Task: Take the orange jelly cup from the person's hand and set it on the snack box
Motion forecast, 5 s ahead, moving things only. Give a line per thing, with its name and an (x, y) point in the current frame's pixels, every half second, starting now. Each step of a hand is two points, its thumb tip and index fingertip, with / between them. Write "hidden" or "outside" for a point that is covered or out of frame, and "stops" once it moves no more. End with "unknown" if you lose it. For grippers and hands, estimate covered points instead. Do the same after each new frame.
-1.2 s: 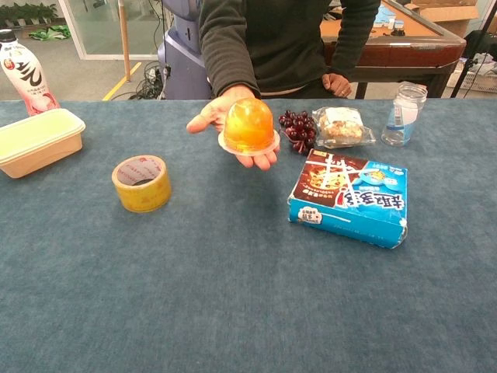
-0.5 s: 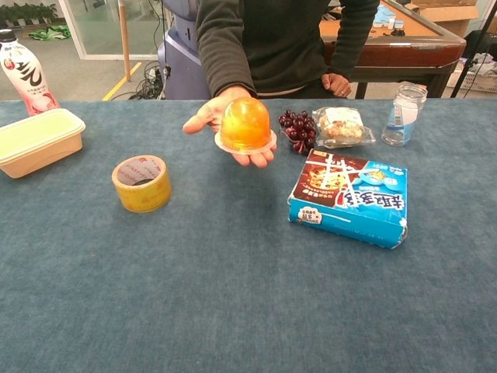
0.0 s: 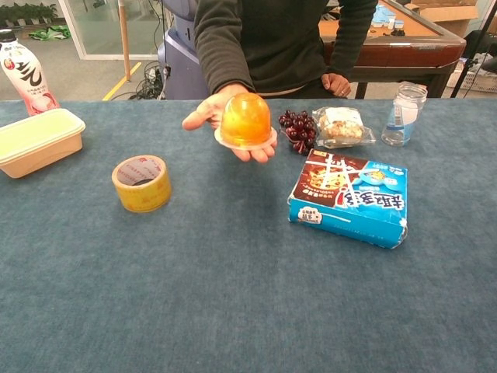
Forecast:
orange jelly cup: (245, 122) (248, 123) (251, 123) (253, 120) (253, 117) (251, 117) (255, 108) (282, 78) (348, 98) (360, 135) (357, 160)
white and black robot hand: outside (392, 137)/(349, 60) (307, 132)/(268, 74) (267, 135)/(235, 83) (251, 137)/(224, 89) (241, 128)/(226, 108) (242, 116)/(229, 97) (269, 85)/(254, 65) (337, 106)/(321, 87) (350, 142)/(334, 124) (357, 163)/(335, 136)
human hand on the left: (184, 126)/(245, 160) (187, 127)/(248, 161) (190, 127)/(253, 161) (191, 124)/(254, 157) (191, 123)/(254, 155) (189, 122)/(250, 154) (187, 119)/(249, 148) (188, 115)/(251, 141) (187, 117)/(248, 143) (187, 117)/(246, 141) (187, 116)/(245, 139)

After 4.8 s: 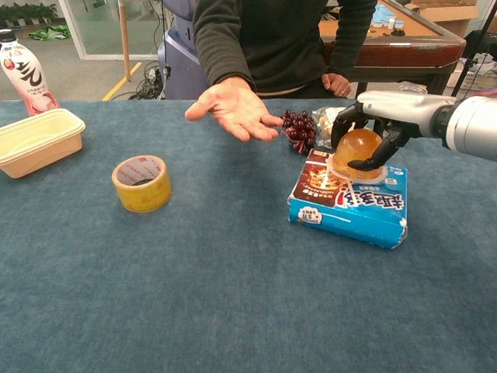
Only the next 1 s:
white and black robot hand: (349, 164)/(334, 147) (370, 161)/(338, 120) (470, 131)/(435, 72)

